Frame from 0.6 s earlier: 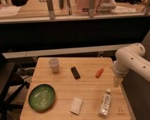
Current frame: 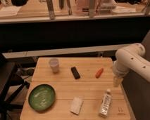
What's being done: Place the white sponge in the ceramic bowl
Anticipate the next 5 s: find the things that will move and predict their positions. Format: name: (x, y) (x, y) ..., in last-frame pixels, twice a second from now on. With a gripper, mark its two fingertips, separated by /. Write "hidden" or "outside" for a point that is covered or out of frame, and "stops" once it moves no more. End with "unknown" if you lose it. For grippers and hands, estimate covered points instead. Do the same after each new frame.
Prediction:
robot's right gripper: (116, 86)/(112, 70) (116, 86)/(112, 70) (116, 86)/(112, 70) (116, 87)/(112, 70) (109, 89)/(103, 72) (103, 91)/(96, 75) (98, 94)/(89, 79) (94, 97)/(83, 83) (91, 100)/(79, 87) (90, 101)/(77, 90) (89, 102)/(75, 92)

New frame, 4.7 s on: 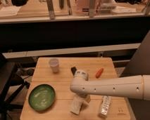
robot's right gripper: (89, 101)/(76, 90) (89, 103)/(75, 92) (88, 104)/(75, 94) (87, 104)/(76, 96) (82, 100)/(78, 97) (79, 97)/(78, 96) (77, 96)/(76, 95) (78, 96)/(76, 94) (78, 96)/(76, 94) (79, 97)/(75, 94) (77, 96)/(75, 95)

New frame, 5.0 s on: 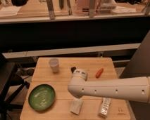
robot's right gripper: (77, 96)/(75, 95) (79, 98)/(74, 94) (78, 98)/(74, 95) (78, 98)/(73, 95) (82, 102)/(70, 94) (79, 99)/(70, 94) (77, 99)/(74, 97) (80, 102)/(72, 97) (74, 97)/(73, 96) (80, 101)/(74, 97) (85, 106)/(70, 96)

